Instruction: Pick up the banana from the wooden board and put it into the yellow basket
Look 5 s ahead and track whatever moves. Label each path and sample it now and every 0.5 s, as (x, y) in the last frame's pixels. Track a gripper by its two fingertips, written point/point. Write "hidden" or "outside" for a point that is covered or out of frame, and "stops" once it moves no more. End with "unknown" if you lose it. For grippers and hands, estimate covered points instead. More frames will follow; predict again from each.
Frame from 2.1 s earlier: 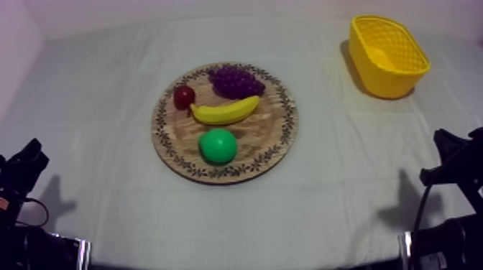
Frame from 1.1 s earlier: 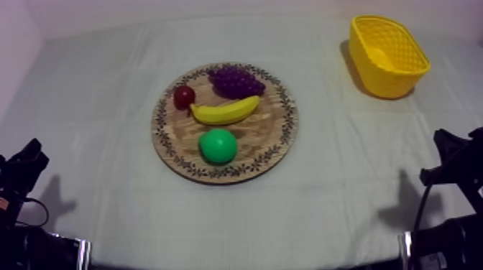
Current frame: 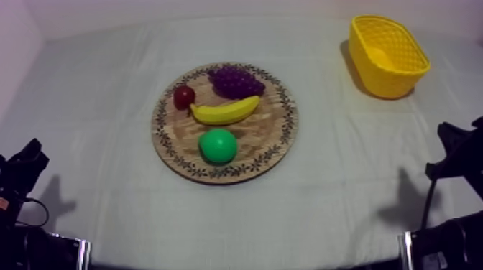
robot's right gripper: (440, 129)/(441, 129) (452, 72)/(453, 72) (420, 10)/(420, 9) outside (277, 25)/(277, 24) (254, 29)/(255, 28) (242, 56)/(255, 14) (231, 83)/(239, 43) (226, 112)/(231, 78) (227, 120)/(231, 91) (226, 135)/(226, 108)

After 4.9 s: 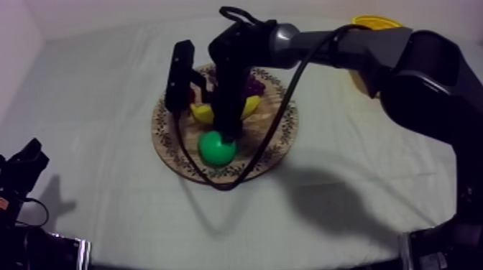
yellow banana: (225, 112) (230, 94) (290, 9) (385, 5) (405, 26) (392, 44) (389, 63) (389, 65) (388, 67) stops
red cherry: (184, 97) (187, 97) (183, 106) (185, 106) (184, 108) (181, 108) stops
robot's right gripper: (226, 131)/(227, 103) (226, 114)/(228, 99) (268, 28)/(275, 12) outside (394, 15)/(408, 14) (376, 35)/(389, 33) (374, 40)/(399, 36) (425, 26)/(436, 26) (441, 92)/(442, 92) (433, 134)/(434, 134) (433, 137)/(434, 137)

